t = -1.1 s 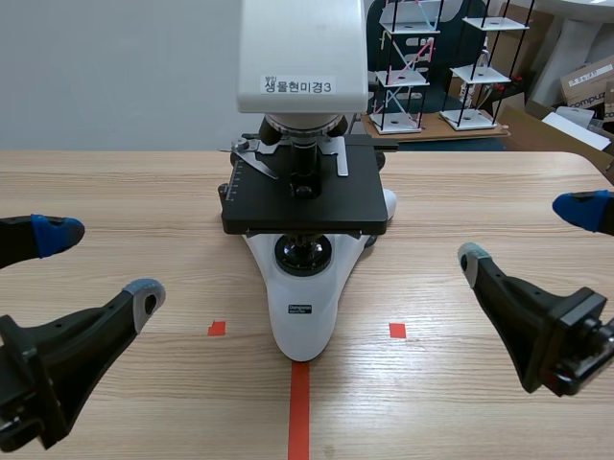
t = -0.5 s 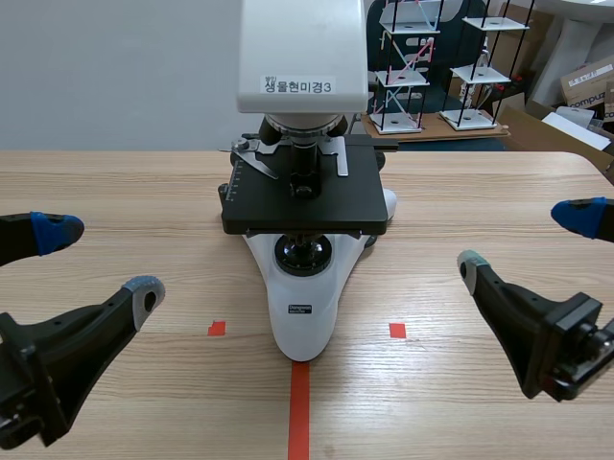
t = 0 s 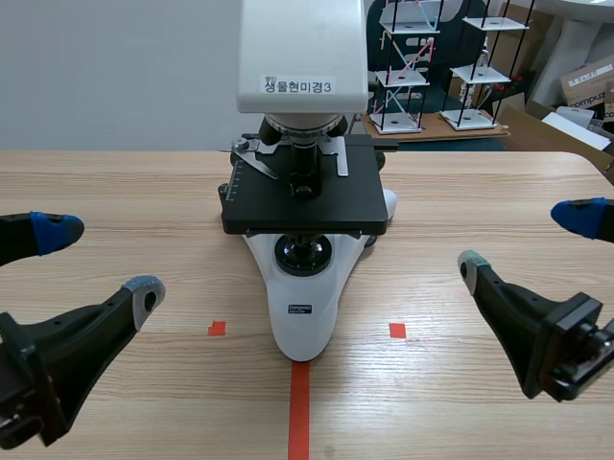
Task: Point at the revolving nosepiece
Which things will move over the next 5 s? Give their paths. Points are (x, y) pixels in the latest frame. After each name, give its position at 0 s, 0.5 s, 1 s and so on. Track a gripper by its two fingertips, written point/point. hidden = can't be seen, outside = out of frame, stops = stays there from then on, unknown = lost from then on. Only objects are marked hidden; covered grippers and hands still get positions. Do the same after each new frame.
right gripper: (554, 212)/(464, 258) (539, 212)/(485, 237) (499, 172)/(463, 184) (458, 132)/(442, 130) (434, 126)/(423, 123) (414, 128)/(406, 127) stops

